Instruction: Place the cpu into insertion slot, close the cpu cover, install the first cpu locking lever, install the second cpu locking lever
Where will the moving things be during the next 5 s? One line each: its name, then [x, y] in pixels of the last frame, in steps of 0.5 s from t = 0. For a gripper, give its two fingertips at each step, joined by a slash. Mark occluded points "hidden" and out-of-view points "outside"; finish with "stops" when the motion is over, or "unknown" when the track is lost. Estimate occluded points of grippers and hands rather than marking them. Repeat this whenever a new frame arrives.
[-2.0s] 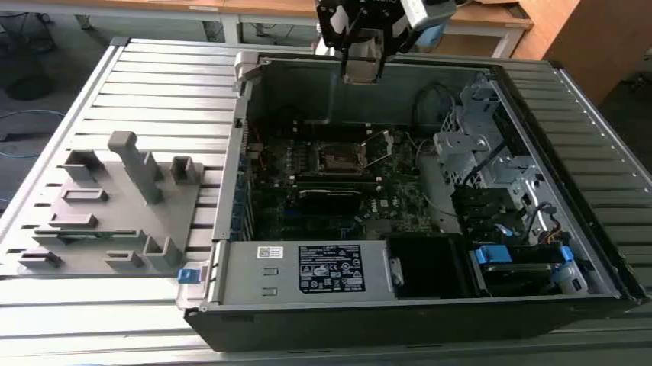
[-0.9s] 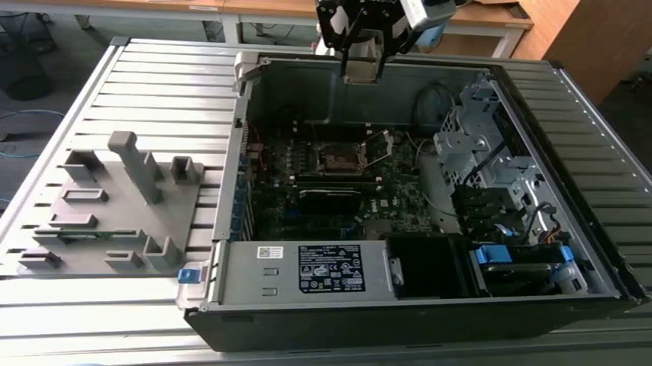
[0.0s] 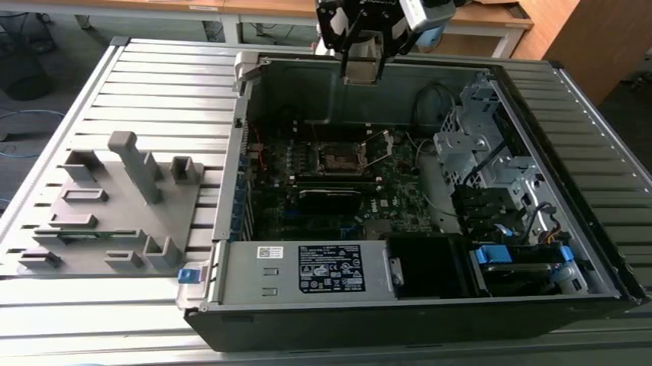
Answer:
square silver CPU: [361, 73] [361, 74] [360, 74] [360, 76] [360, 78] [359, 80] [358, 83] [358, 87] stops
gripper: [374, 77]/[344, 76] [374, 77]/[344, 76] [374, 78]/[344, 78] [374, 79]/[344, 79] [373, 82]/[344, 81] [373, 83]/[343, 82] [372, 86]/[343, 86] [371, 90]/[342, 90] stops

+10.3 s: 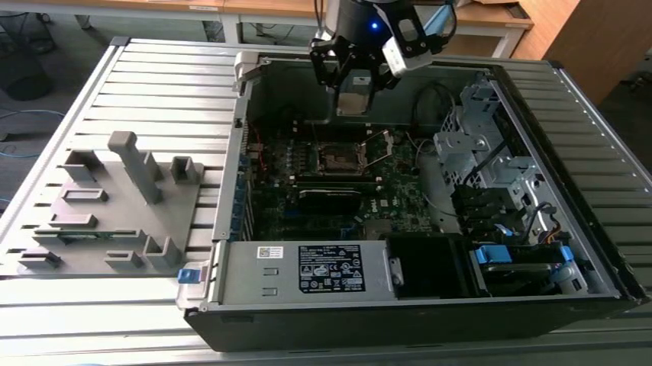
square silver CPU: [352, 104] [351, 107] [350, 110] [349, 113] [349, 115] stops

